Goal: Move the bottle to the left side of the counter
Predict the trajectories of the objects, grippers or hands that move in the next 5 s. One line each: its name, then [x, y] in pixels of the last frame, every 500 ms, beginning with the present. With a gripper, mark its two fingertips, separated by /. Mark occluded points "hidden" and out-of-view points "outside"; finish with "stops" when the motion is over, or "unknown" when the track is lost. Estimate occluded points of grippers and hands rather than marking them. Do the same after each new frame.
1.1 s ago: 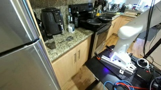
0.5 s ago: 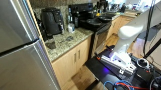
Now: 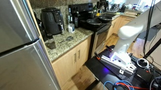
gripper: [105, 12]/[99, 13] [95, 17]/[89, 18] [93, 17]/[86, 18] [82, 20]/[75, 19] [79, 18]/[73, 16] [75, 21]/[70, 19] [75, 22]/[70, 19] [74, 23]/[69, 20] [74, 24]/[70, 21] [73, 25]/[69, 22] [73, 24]/[70, 22]

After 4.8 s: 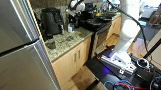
clear bottle with black cap and white contents: [71, 27] [71, 27] [76, 22] [79, 23] [77, 28] [72, 34] [69, 38] [67, 40] [61, 38] [60, 38] [59, 41]
gripper: [73, 24]/[70, 22] [73, 24]/[70, 22] [78, 19]/[74, 17] [81, 19]/[76, 18] [78, 23]/[74, 23] [74, 28]/[68, 28] [72, 32]/[67, 32] [68, 35]/[63, 35] [64, 33]/[59, 33] [61, 32]/[56, 32] [60, 36]/[55, 36]

